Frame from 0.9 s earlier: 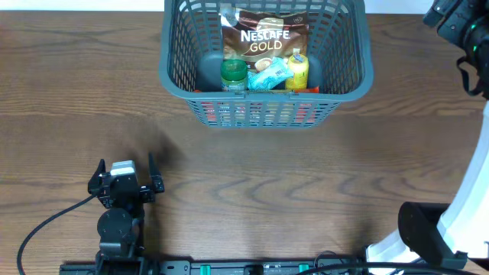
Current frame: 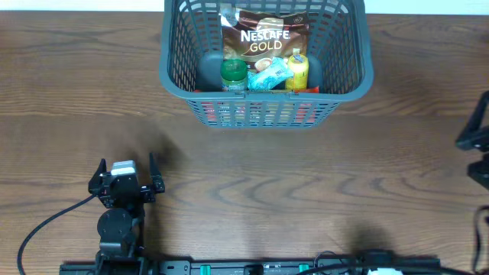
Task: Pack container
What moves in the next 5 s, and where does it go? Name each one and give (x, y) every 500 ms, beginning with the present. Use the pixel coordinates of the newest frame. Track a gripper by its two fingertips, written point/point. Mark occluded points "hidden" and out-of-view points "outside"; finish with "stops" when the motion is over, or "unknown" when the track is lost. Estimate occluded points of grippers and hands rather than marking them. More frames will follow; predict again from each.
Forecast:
right gripper: (487, 92)/(487, 122) (454, 107)/(475, 132) (420, 123)/(461, 142) (387, 139)/(448, 151) (367, 143)/(424, 149) (348, 147)/(403, 148) (341, 149)/(395, 149) stops

